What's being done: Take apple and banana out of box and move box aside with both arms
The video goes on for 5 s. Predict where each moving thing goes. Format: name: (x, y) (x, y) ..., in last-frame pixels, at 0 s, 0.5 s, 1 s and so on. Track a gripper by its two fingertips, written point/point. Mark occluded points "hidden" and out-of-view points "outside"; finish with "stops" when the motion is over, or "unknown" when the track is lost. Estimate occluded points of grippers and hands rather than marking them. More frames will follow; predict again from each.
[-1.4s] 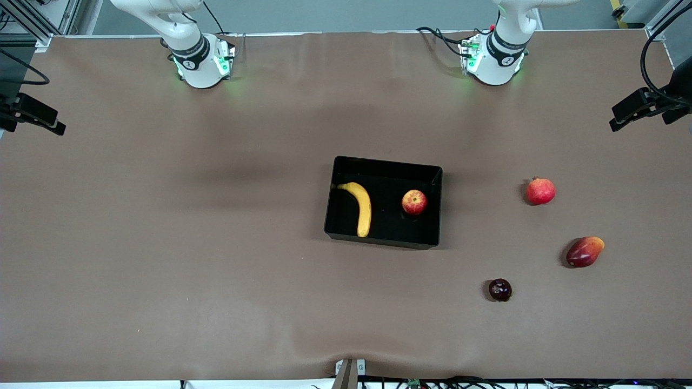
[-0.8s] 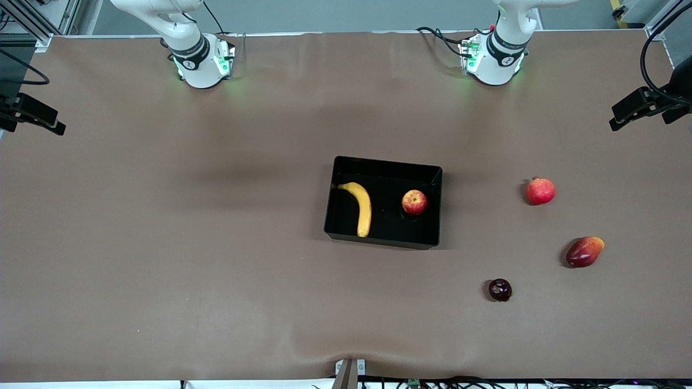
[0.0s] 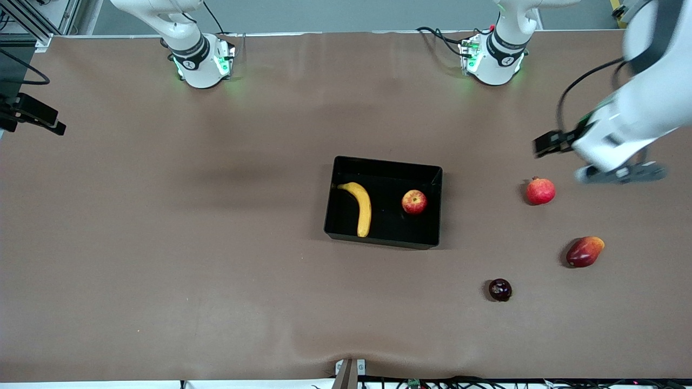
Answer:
robot's left gripper: (538, 154)/(580, 153) (483, 180)/(519, 182) (457, 192)/(490, 194) (440, 202)/(471, 204) (436, 206)/(466, 208) (428, 212)/(457, 212) (423, 215)/(452, 215) (421, 214)/(450, 215) (410, 208)/(441, 205) (399, 200)/(427, 192) (402, 204)/(429, 195)

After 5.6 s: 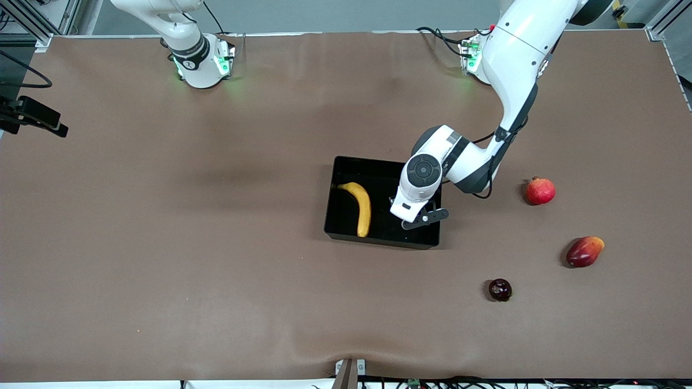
red-yellow apple: hidden hidden (484, 226) (535, 233) (544, 259) (546, 276) stops
robot's left gripper: (399, 205)/(422, 197) (403, 207)/(427, 199) (458, 221)/(486, 214) (523, 232)/(550, 228) (529, 257)/(554, 255) (532, 277)/(557, 278) (531, 277)/(561, 279) (499, 243)/(533, 245) (419, 219)/(452, 214) (360, 218)/(391, 215) (350, 214)/(379, 213)
robot's right gripper: (20, 130)/(65, 133) (20, 130)/(65, 133) (20, 130)/(65, 133) (22, 132)/(67, 135) (23, 133)/(67, 135) (25, 137)/(69, 140) (28, 140)/(72, 143) (37, 160)/(79, 163) (46, 173)/(88, 176) (49, 178)/(90, 181) (49, 179)/(90, 182)

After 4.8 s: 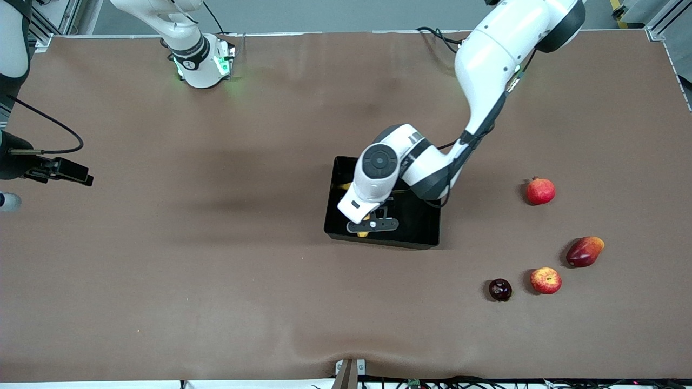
yellow banana: (359, 207) (359, 211) (360, 215) (363, 218) (414, 217) (485, 213) (538, 212) (577, 215) (568, 212) (561, 217) (559, 219)
black rectangular box: (384, 202) (383, 205) (382, 207) (381, 210) (381, 210) (381, 210) (381, 210) (381, 210) (381, 210) (368, 201) (353, 204)
robot's left gripper: (349, 211)/(379, 210) (344, 212)/(372, 213) (347, 213)/(364, 214) (362, 221)/(375, 222) (404, 224)/(419, 224) (490, 221)/(505, 222) (534, 224)/(548, 227) (569, 222)/(582, 230) (563, 219)/(574, 226) (554, 222)/(564, 229) (551, 223)/(575, 240)
robot's right gripper: (49, 179)/(90, 182) (49, 179)/(90, 182) (51, 180)/(92, 183) (70, 186)/(109, 188) (125, 198)/(162, 194) (193, 215)/(226, 207) (269, 231)/(298, 218) (305, 227)/(332, 212) (313, 227)/(332, 216) (319, 226)/(321, 225) (301, 226)/(303, 226)

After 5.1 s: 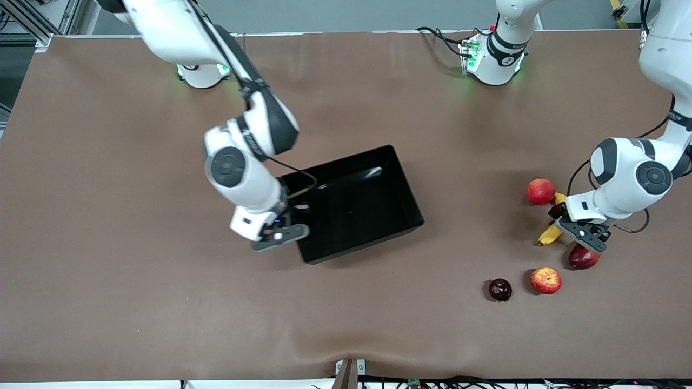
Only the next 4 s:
black rectangular box: (349, 204) (260, 215) (184, 220) (145, 223) (138, 226) stops
robot's left gripper: (553, 224)/(579, 242) (567, 216)/(599, 234) (573, 193)/(613, 202) (617, 160)/(666, 163) (654, 154)/outside (644, 138)/outside (612, 120)/(662, 118) (607, 120)/(655, 117) (615, 121)/(664, 118)
robot's right gripper: (293, 226)/(295, 225) (210, 229)/(212, 228) (119, 227)/(121, 227) (96, 226)/(98, 226) (89, 228)/(90, 228) (75, 233)/(92, 232) (63, 237)/(94, 231) (81, 208)/(116, 207) (71, 156)/(112, 158)

